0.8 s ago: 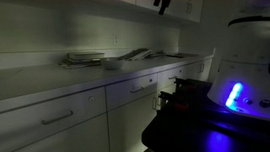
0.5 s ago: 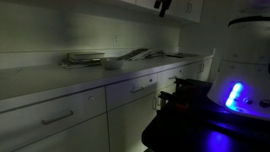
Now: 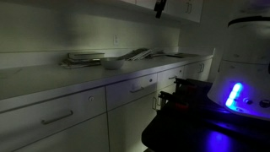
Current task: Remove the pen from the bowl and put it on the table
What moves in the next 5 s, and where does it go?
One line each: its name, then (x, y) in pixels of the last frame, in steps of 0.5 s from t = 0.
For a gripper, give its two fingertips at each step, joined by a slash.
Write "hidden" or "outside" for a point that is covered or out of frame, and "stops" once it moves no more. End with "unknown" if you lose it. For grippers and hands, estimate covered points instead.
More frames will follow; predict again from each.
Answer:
gripper: (157, 18)/(156, 12) (139, 28)/(141, 28) (123, 40)/(126, 42) (115, 49)/(117, 51) (113, 57)/(116, 59) (111, 63)/(114, 65) (111, 66)/(112, 68) (109, 65)/(109, 66) (111, 53)/(111, 53) (97, 54)/(97, 54) (91, 66)/(92, 66)

